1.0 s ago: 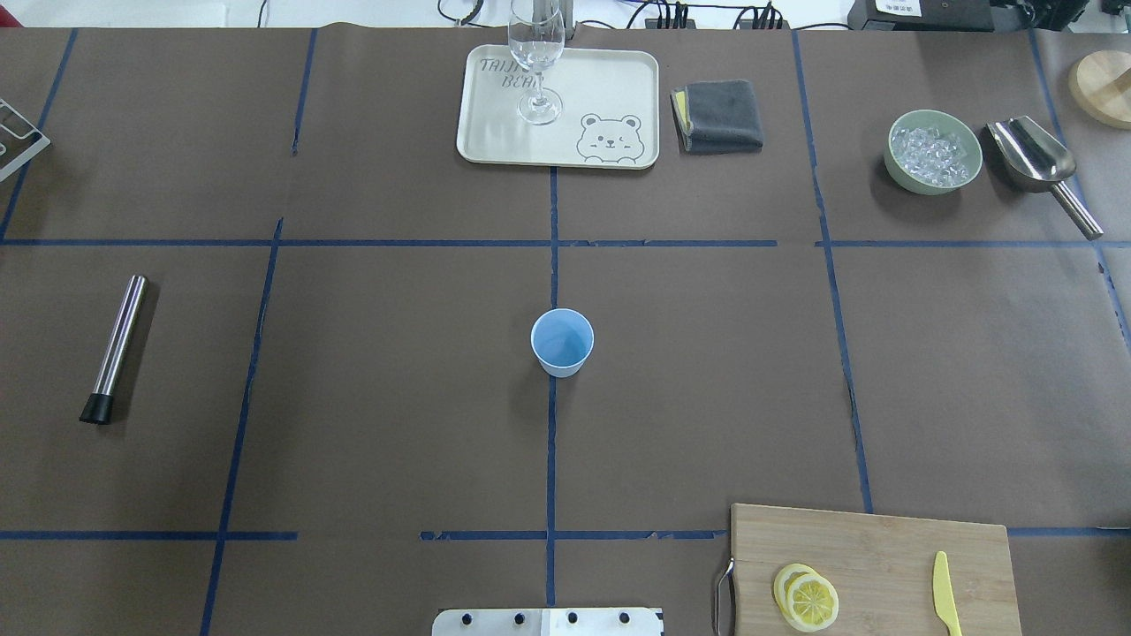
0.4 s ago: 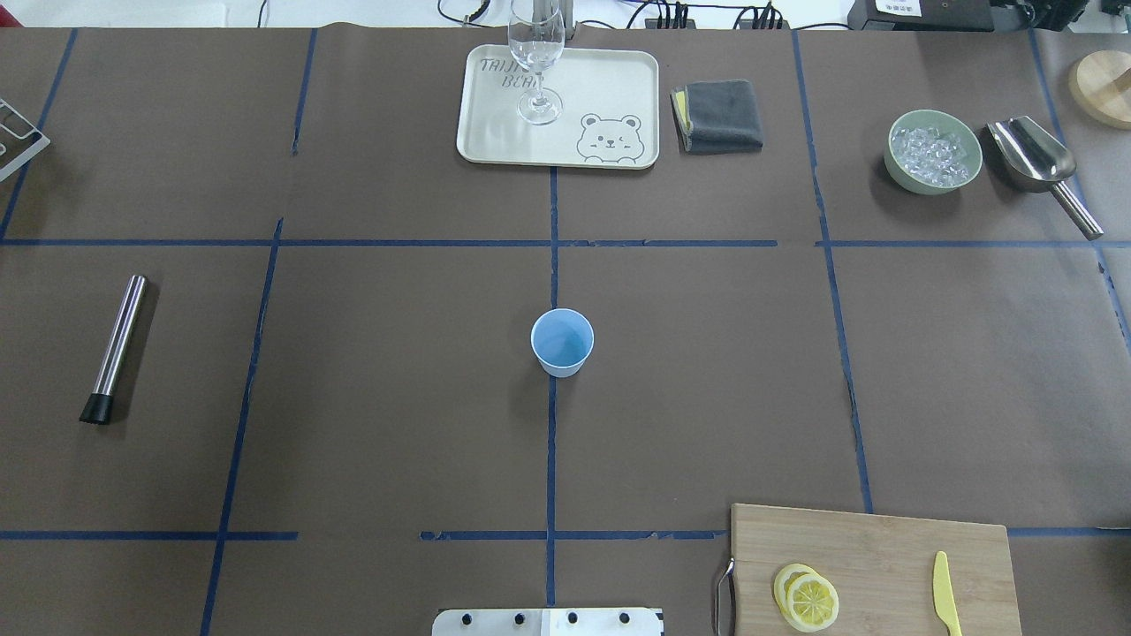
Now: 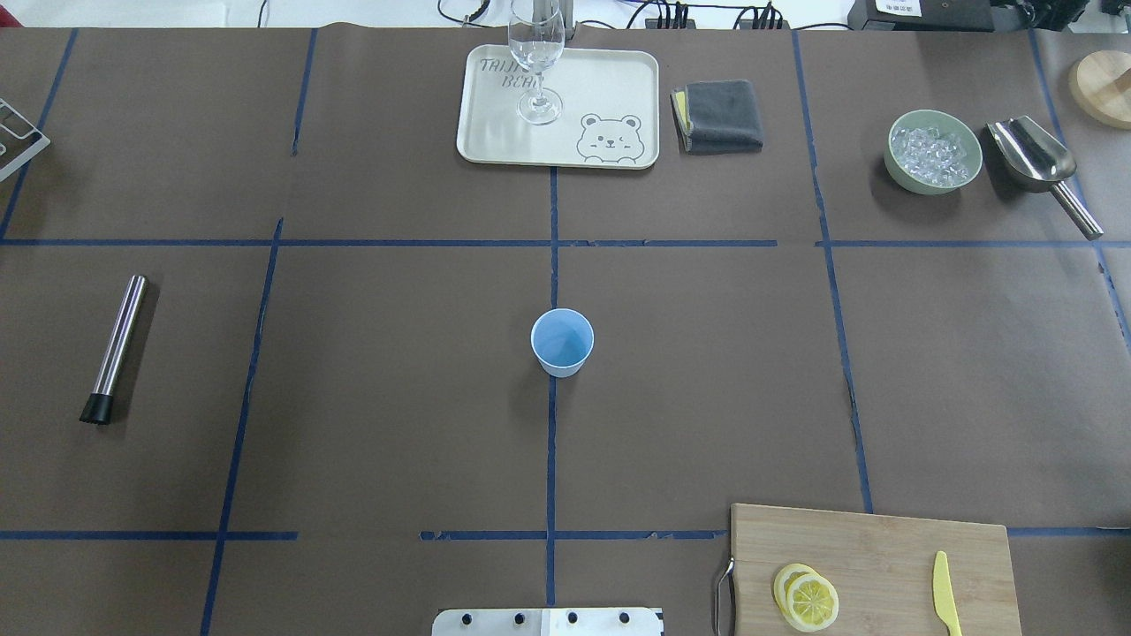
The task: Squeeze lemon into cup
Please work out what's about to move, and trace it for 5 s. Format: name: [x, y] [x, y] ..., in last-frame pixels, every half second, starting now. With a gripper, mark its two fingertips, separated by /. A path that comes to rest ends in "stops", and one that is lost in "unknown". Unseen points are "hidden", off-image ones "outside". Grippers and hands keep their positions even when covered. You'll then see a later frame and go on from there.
black robot gripper: outside [1057, 348]/[1062, 363] [947, 401]/[951, 415] [858, 474]/[859, 490] [788, 529]/[788, 546] [747, 557]/[747, 572] [746, 569]/[746, 585] [755, 578]/[755, 594] [758, 592]/[758, 608] stops

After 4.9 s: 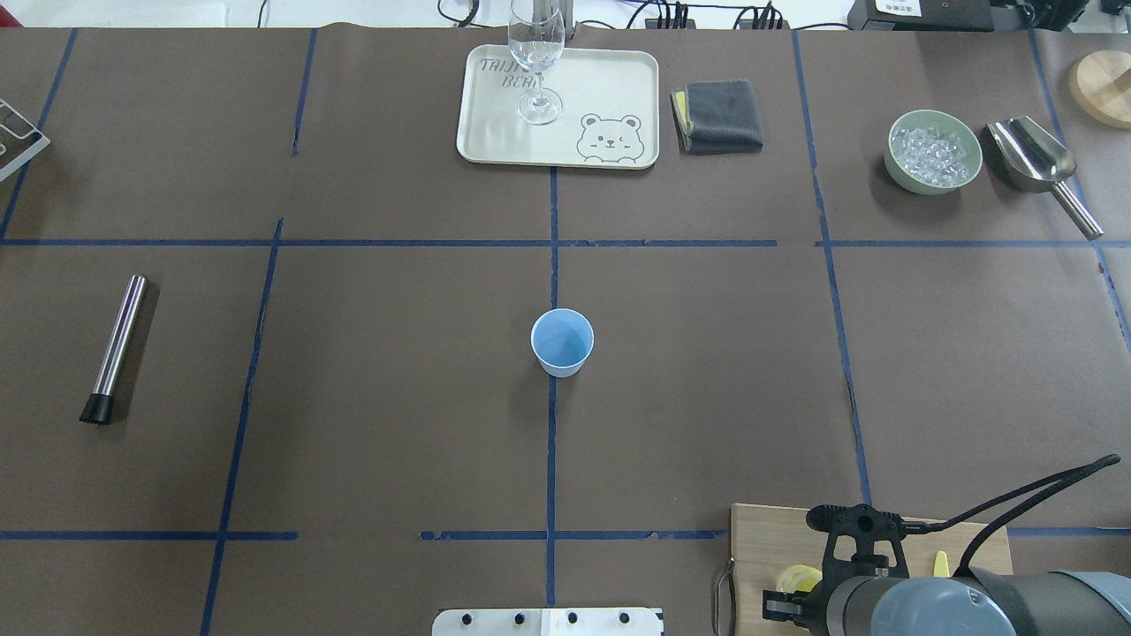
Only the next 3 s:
black robot gripper: [763, 597]/[763, 613] [765, 595]/[765, 612] [769, 594]/[769, 611] [773, 594]/[773, 610] [779, 579]/[779, 595] [789, 554]/[787, 570] [798, 528]/[795, 544]

